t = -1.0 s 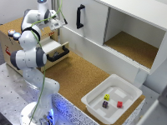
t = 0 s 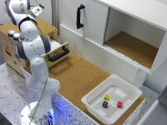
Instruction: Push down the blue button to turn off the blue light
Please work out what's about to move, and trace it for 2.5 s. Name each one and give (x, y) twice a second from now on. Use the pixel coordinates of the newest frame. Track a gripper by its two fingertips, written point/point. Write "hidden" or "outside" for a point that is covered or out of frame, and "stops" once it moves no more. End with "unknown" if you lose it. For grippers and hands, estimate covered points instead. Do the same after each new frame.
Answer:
gripper: (27, 20)/(22, 26) (22, 22)/(20, 24) (19, 24)/(18, 24) (17, 28)/(17, 28) (18, 30)/(18, 30) (26, 21)/(26, 21)

